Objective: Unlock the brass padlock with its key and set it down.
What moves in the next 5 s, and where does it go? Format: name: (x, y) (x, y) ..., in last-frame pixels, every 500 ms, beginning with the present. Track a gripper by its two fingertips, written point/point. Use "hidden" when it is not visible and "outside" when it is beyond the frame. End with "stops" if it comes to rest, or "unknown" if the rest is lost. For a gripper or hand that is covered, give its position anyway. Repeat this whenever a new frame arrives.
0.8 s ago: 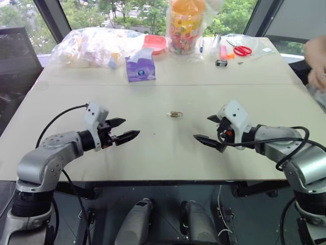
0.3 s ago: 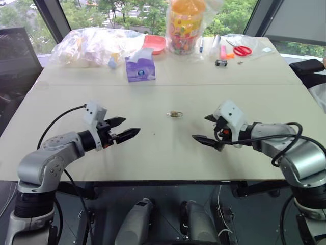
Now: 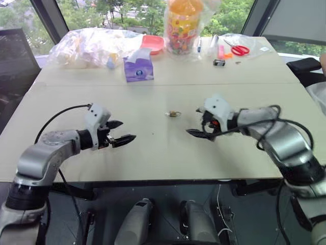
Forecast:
brass padlock: (174, 114) (171, 114) (168, 115) (165, 108) (161, 101) (158, 95) (160, 95) (162, 98) (161, 99) (158, 97) (159, 97)
small silver key: (167, 114) (164, 114) (162, 114) (158, 107) (153, 100) (150, 95) (153, 95) (155, 97) (153, 98) hidden hidden
left gripper: (136, 136)/(123, 123) (135, 130)/(124, 116) (136, 132)/(123, 119) (141, 120)/(131, 110) (146, 108)/(140, 101) (151, 97)/(147, 94) (154, 95)/(152, 94) (156, 97)/(155, 96) (155, 96)/(152, 92) (157, 97)/(152, 91) (160, 99)/(156, 95)
right gripper: (185, 130)/(196, 110) (162, 120)/(170, 105) (164, 121)/(169, 112) (161, 113)/(164, 104) (158, 106)/(160, 97) (155, 100)/(156, 91) (157, 100)/(158, 91) (159, 102)/(161, 92) (157, 103)/(159, 94) (155, 103)/(156, 93) (153, 105)/(155, 91)

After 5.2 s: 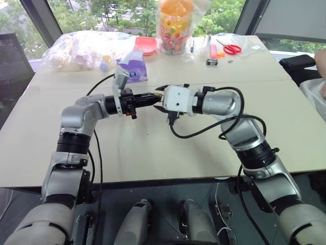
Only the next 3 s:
brass padlock: (159, 97) (160, 96) (160, 94) (159, 95) (159, 96) (161, 97) (180, 115)
left gripper: (161, 99)/(158, 95) (161, 97)/(157, 94) (161, 96)/(157, 92) (160, 97)/(156, 93) (160, 99)/(156, 94) (162, 97)/(158, 93) (181, 114)/(179, 111)
right gripper: (153, 106)/(155, 89) (159, 102)/(169, 77) (166, 92)/(183, 68) (162, 94)/(179, 74) (164, 95)/(179, 76) (168, 101)/(182, 82) (192, 140)/(203, 120)

